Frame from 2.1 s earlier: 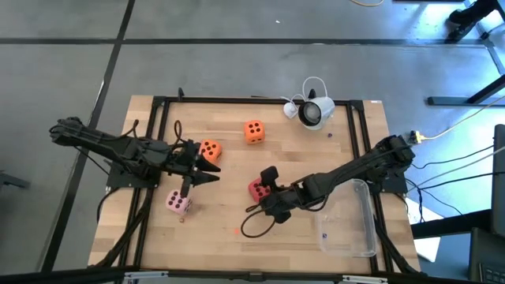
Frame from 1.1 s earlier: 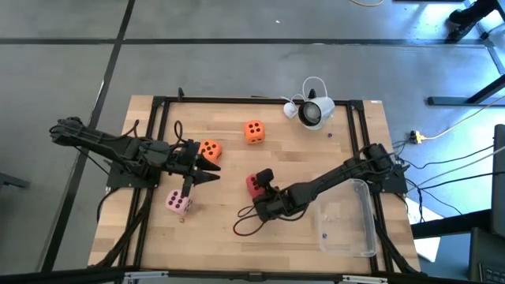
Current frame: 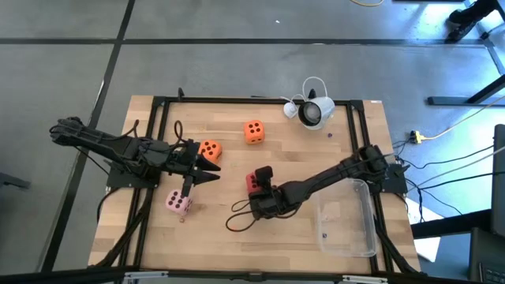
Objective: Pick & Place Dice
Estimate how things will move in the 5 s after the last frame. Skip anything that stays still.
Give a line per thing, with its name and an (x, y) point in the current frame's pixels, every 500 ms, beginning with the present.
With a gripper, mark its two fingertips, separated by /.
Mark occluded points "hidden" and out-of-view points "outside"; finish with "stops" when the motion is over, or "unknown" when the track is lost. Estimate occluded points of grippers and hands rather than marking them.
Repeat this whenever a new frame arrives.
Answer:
large red die: (256, 183) (267, 178) (323, 198) (332, 208) (341, 219) (335, 208) (336, 205) (334, 206) stops
robot's left gripper: (221, 170)/(220, 177) (220, 169)/(219, 176) (216, 164)/(215, 171) stops
robot's right gripper: (259, 193)/(257, 183) (268, 184)/(271, 173) (324, 200)/(327, 190) (348, 223)/(351, 212) (338, 217)/(344, 209) (337, 206)/(344, 200) (343, 203)/(350, 198) (340, 204)/(347, 199) (339, 205)/(346, 200) (335, 208)/(350, 197) (335, 211)/(348, 202)

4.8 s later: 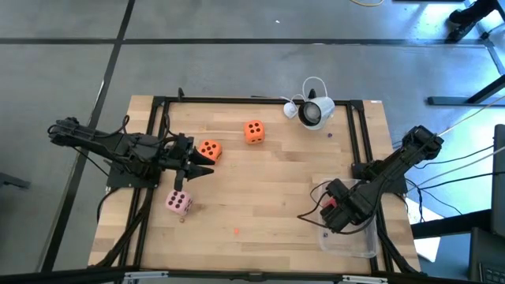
robot's left gripper: (216, 164)/(214, 170) (216, 164)/(214, 170) (216, 163)/(215, 170) (216, 163)/(215, 170) (215, 167)/(213, 174) (215, 166)/(214, 174) (216, 155)/(216, 162) (216, 149)/(217, 156) stops
robot's right gripper: (336, 209)/(350, 198) (330, 216)/(342, 205) (331, 209)/(343, 198) (317, 173)/(328, 168) (331, 150)/(341, 147) (333, 144)/(343, 142) (327, 137)/(336, 137) (329, 136)/(338, 138) (321, 138)/(330, 140) (322, 133)/(330, 135) (330, 126)/(338, 128)

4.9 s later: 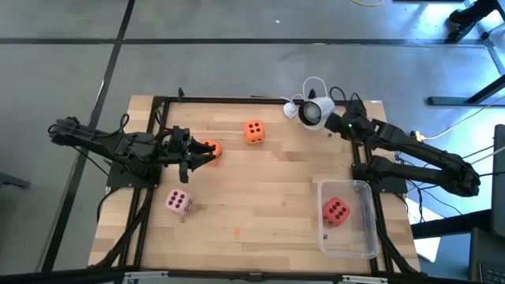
robot's right gripper: (330, 124)/(337, 128) (329, 133)/(337, 129) (326, 138)/(334, 134) (326, 139)/(333, 134) (325, 137)/(332, 133) (325, 138)/(332, 133) (325, 138)/(329, 135) (326, 138)/(328, 136) (319, 149)/(321, 148) (312, 152)/(314, 151) (303, 157)/(304, 156)

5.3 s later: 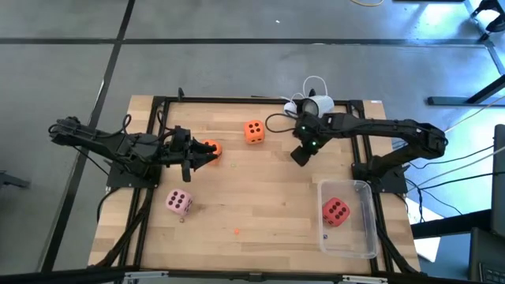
robot's left gripper: (217, 149)/(218, 155) (217, 149)/(218, 155) (217, 150)/(218, 156) (219, 143)/(220, 149) (221, 137)/(221, 142) (221, 137)/(221, 142) (222, 138)/(222, 143) (227, 142)/(227, 147) stops
robot's right gripper: (296, 159)/(297, 157) (296, 166)/(297, 165) (301, 165)/(302, 163) (321, 184)/(322, 183) (339, 203)/(341, 202) (342, 224)/(345, 222) (335, 236)/(337, 235) (335, 235)/(337, 234) (334, 234)/(336, 233) (332, 236)/(342, 230) (331, 234)/(345, 227)

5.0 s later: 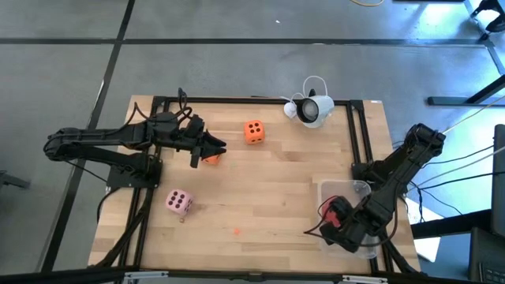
large orange die: (254, 132) (254, 132) (254, 132) (254, 132) (254, 132) (254, 132) hidden hidden (253, 130) (251, 130) (257, 157)
robot's left gripper: (226, 144)/(227, 149) (225, 134)/(226, 140) (238, 131)/(239, 141) (253, 124)/(255, 137) (256, 129)/(256, 143) (259, 123)/(259, 139) (257, 121)/(257, 137) (252, 126)/(252, 140) (250, 134)/(251, 141) (253, 137)/(254, 142) (257, 148)/(258, 151)
robot's right gripper: (331, 234)/(345, 227) (330, 234)/(340, 226) (310, 196)/(317, 186) (307, 190)/(314, 180) (307, 190)/(314, 180) (307, 191)/(314, 181) stops

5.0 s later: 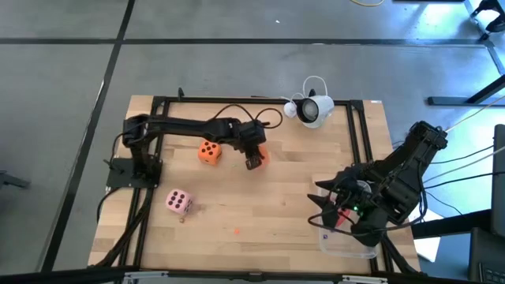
large orange die: (257, 157) (266, 168) (278, 173) (282, 163) (281, 165) (281, 166) (278, 166) stops
robot's left gripper: (257, 148)/(258, 151) (266, 160)/(267, 161) (279, 166)/(279, 167) (278, 152)/(278, 152) stops
robot's right gripper: (308, 195)/(315, 183) (313, 192)/(322, 181) (308, 194)/(317, 184) (298, 191)/(309, 177) (290, 184)/(302, 162) (286, 181)/(297, 159) (281, 179)/(291, 157) (279, 175)/(287, 157) (278, 173)/(284, 161) (278, 176)/(283, 165) (276, 177)/(280, 168)

